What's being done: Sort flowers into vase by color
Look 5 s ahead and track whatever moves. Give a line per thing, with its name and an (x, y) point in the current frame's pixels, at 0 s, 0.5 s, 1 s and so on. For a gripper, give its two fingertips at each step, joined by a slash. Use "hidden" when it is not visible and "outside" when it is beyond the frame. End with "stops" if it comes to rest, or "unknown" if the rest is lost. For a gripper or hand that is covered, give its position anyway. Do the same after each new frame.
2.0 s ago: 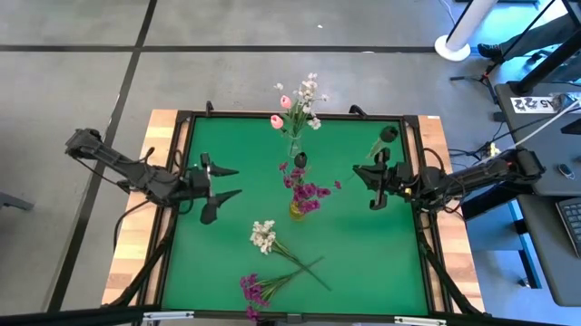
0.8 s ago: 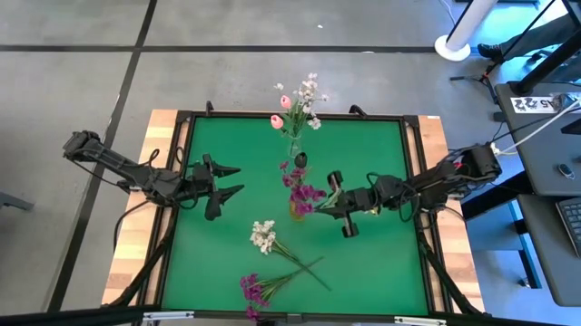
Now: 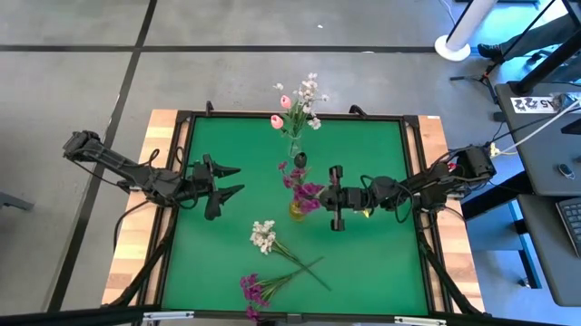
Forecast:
black tulip: (321, 199) (302, 206) (291, 205) (283, 205) (289, 207) (295, 207) stops
robot's left gripper: (240, 171)/(243, 186) (243, 174)/(247, 189) (245, 175)/(249, 190) (245, 175)/(249, 190) (245, 175)/(249, 190) (245, 175)/(249, 190) (246, 179)/(249, 194) stops
robot's right gripper: (308, 198)/(308, 197) (295, 205)/(295, 205) (293, 207)/(292, 207) (293, 208)/(293, 208) (294, 212)/(293, 207) (298, 215)/(297, 203) (313, 215)/(312, 203) (322, 247)/(319, 234) (306, 267)/(305, 254) (298, 257)/(300, 245) (296, 266)/(298, 254)

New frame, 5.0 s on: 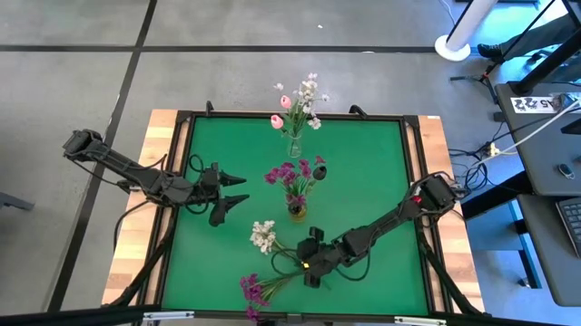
white flower bunch: (277, 247) (273, 252) (271, 254) (267, 254) (275, 247) (286, 216) (297, 132) (300, 78) (305, 77) (326, 84) (327, 85)
robot's left gripper: (246, 182)/(249, 196) (246, 182)/(249, 196) (246, 182)/(249, 196) (246, 182)/(248, 196) (240, 173)/(242, 188) (241, 173)/(243, 188) (241, 173)/(243, 189) (236, 159)/(242, 174) (235, 139)/(243, 153) (236, 128)/(243, 142) (254, 114)/(260, 129)
robot's right gripper: (296, 266)/(298, 254) (298, 263)/(300, 253) (298, 261)/(299, 260) (295, 259)/(295, 257) (307, 252)/(307, 251) (305, 215)/(305, 214) (311, 142)/(311, 142) (316, 90)/(317, 89) (308, 93)/(308, 93) (326, 103)/(326, 103) (326, 103)/(326, 103)

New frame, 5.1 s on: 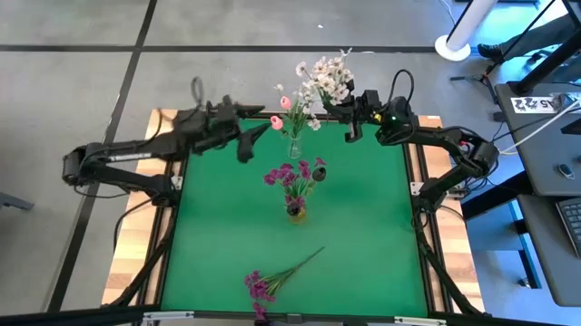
white flower bunch: (327, 85) (325, 86) (322, 86) (319, 85) (316, 85) (296, 77) (253, 77) (231, 91) (239, 97) (249, 101) (257, 104)
robot's left gripper: (263, 109)/(270, 124) (296, 95)/(301, 111) (319, 92)/(323, 108) (322, 94)/(324, 103) (324, 100)/(324, 100) (308, 92)/(308, 92) (257, 87)/(257, 87) (238, 99)/(238, 99) (253, 107)/(253, 107) (263, 111)/(263, 111) (267, 111)/(267, 111)
robot's right gripper: (325, 105)/(325, 104) (324, 106)/(324, 105) (323, 107)/(322, 107) (322, 108)/(321, 108) (321, 110)/(321, 107) (331, 114)/(328, 99) (336, 114)/(332, 96) (334, 113)/(330, 96) (331, 109)/(329, 93) stops

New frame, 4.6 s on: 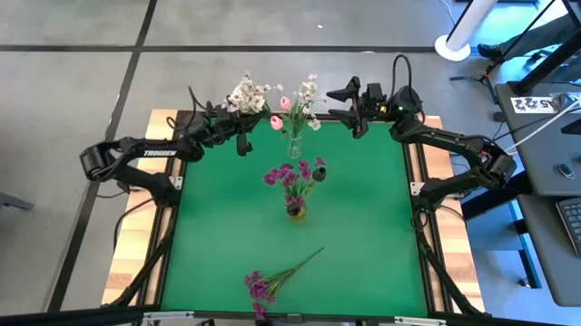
white flower bunch: (251, 101) (259, 104) (267, 107) (275, 110) (279, 110) (290, 118) stops
robot's left gripper: (265, 112)/(265, 112) (267, 111)/(267, 111) (276, 114)/(276, 114) (282, 120)/(282, 120) (284, 123)/(284, 123) (296, 129)/(296, 131) (295, 125)/(297, 130) (289, 124)/(292, 134) (266, 124)/(270, 136) (249, 134)/(252, 147) (247, 154)/(249, 167)
robot's right gripper: (330, 109)/(328, 93) (330, 110)/(328, 94) (328, 113)/(326, 97) (328, 114)/(325, 97) (328, 114)/(326, 97) (328, 114)/(326, 97) (328, 115)/(325, 99) (328, 115)/(325, 99) (335, 119)/(331, 101) (339, 161)/(333, 141) (340, 225)/(331, 203)

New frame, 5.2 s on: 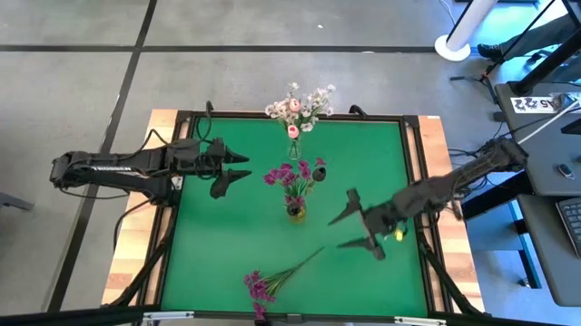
purple flower bunch: (272, 284) (272, 284) (272, 284) (272, 284) (272, 284) (271, 283) (273, 285) (283, 295) (303, 266) (329, 211) (305, 186)
robot's left gripper: (249, 160)/(250, 172) (248, 167)/(250, 179) (247, 166)/(250, 178) (246, 168)/(249, 179) (248, 169)/(251, 181) (248, 170)/(251, 181) (248, 170)/(251, 181) (248, 170)/(251, 182) (248, 173)/(251, 184) (249, 171)/(251, 183) (252, 176)/(253, 189)
robot's right gripper: (337, 245)/(328, 224) (318, 274)/(310, 255) (302, 281)/(295, 263) (296, 280)/(290, 263) (296, 277)/(291, 262) (294, 274)/(293, 272) (292, 273)/(291, 273) (300, 279)/(300, 278) (303, 254)/(302, 253) (326, 215)/(326, 214) (309, 196)/(309, 195)

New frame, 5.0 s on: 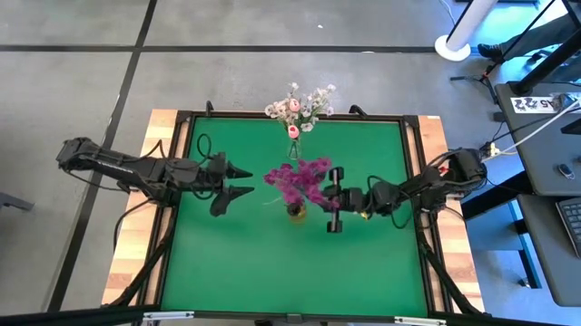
purple flower bunch: (305, 186) (295, 188) (295, 187) (295, 187) (296, 184) (298, 181) (298, 180) (290, 181) (290, 182) (291, 183) (294, 185)
robot's left gripper: (252, 176)/(253, 189) (253, 176)/(252, 190) (265, 180)/(265, 197) (290, 183)/(290, 200) (296, 177)/(297, 194) (296, 183)/(296, 191) (296, 186)/(296, 187) (292, 186)/(292, 186) (289, 182)/(289, 182) (289, 187)/(289, 187) (289, 191)/(289, 191)
robot's right gripper: (309, 196)/(309, 195) (299, 198)/(299, 197) (299, 196)/(299, 195) (299, 196)/(299, 195) (298, 196)/(298, 195) (298, 195)/(298, 194) (297, 197)/(298, 188) (298, 210)/(303, 189) (316, 222)/(324, 200) (320, 220)/(330, 199) (320, 219)/(330, 198)

